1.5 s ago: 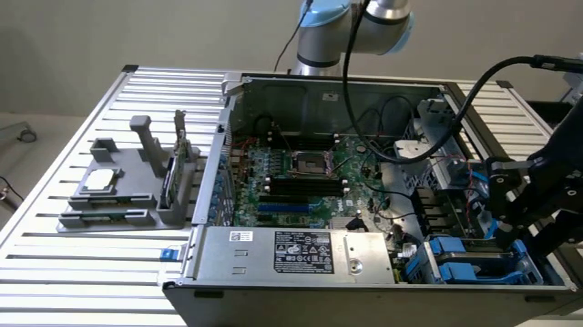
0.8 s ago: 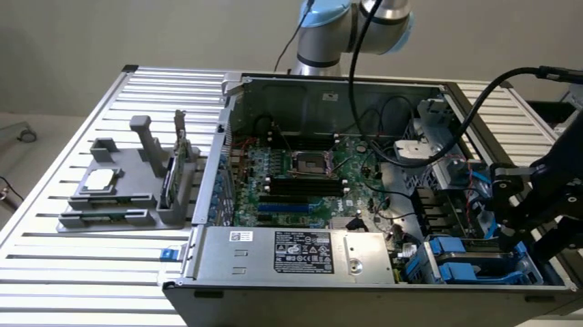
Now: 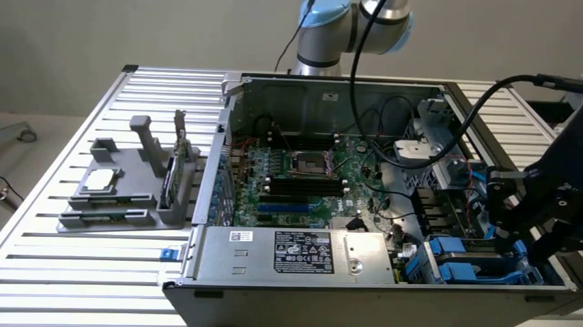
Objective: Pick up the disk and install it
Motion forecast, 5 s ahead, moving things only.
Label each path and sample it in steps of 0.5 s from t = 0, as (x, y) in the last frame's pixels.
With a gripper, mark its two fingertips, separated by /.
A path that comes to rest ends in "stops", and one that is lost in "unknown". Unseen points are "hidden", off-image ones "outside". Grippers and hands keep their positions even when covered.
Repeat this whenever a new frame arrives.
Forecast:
gripper: (523, 260)/(495, 250) (522, 260)/(494, 250) (514, 258)/(501, 253) (515, 257)/(502, 251) (516, 255)/(503, 250) (517, 253)/(505, 247) (521, 250)/(507, 244) (523, 250)/(503, 241) (519, 248)/(499, 240) (515, 244)/(497, 236) (514, 239)/(503, 235)

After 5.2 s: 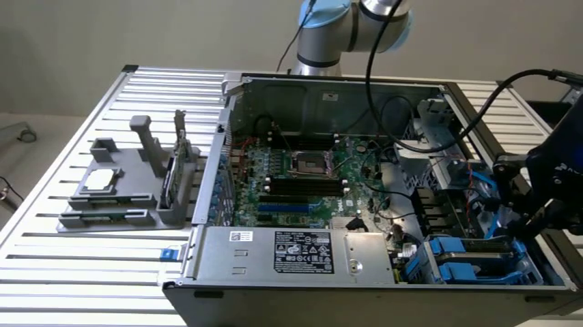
gripper: (517, 239)/(506, 234) (517, 240)/(506, 235) (516, 239)/(505, 235) (513, 235)/(503, 230) (511, 234)/(501, 229) (509, 234)/(499, 229) (507, 234)/(498, 229) (504, 231)/(499, 229) stops

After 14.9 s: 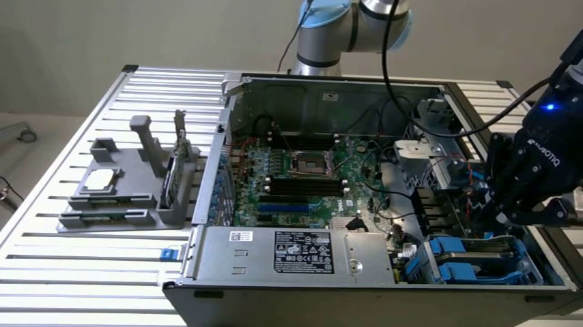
gripper: (483, 230)/(480, 226) (484, 231)/(482, 227) (488, 234)/(485, 229) (489, 238)/(487, 234) stops

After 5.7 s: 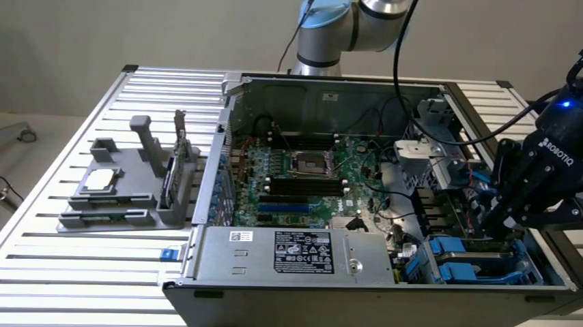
gripper: (488, 237)/(485, 233) (491, 242)/(482, 228) (491, 242)/(483, 228) (495, 241)/(486, 228) (497, 241)/(489, 227) (499, 245)/(491, 231) stops

